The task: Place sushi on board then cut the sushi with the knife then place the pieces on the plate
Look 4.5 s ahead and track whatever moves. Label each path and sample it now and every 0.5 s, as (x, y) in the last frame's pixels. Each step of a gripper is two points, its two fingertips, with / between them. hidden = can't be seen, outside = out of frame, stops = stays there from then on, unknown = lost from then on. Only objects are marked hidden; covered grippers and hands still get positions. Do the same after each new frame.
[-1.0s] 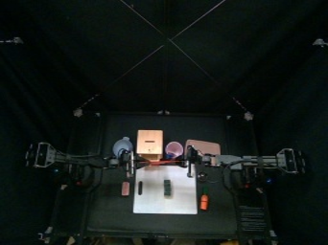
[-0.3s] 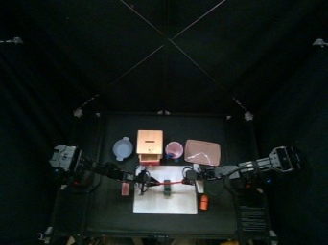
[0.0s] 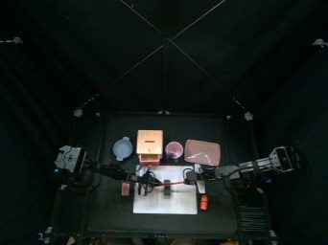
robot's left gripper: (160, 186)/(159, 189) (160, 184)/(159, 187) (159, 184)/(159, 188) (159, 184)/(158, 188) (159, 179)/(158, 183) (159, 189)/(158, 192) (159, 189)/(158, 193) (159, 188)/(158, 191) (159, 187)/(158, 191) (159, 191)/(158, 195)
robot's right gripper: (185, 183)/(185, 181) (184, 182)/(184, 180) (184, 183)/(184, 181) (184, 184)/(183, 181) (183, 179)/(183, 177) (185, 187)/(185, 185) (185, 188)/(185, 185) (185, 188)/(184, 186) (186, 189)/(185, 186) (187, 192)/(187, 190)

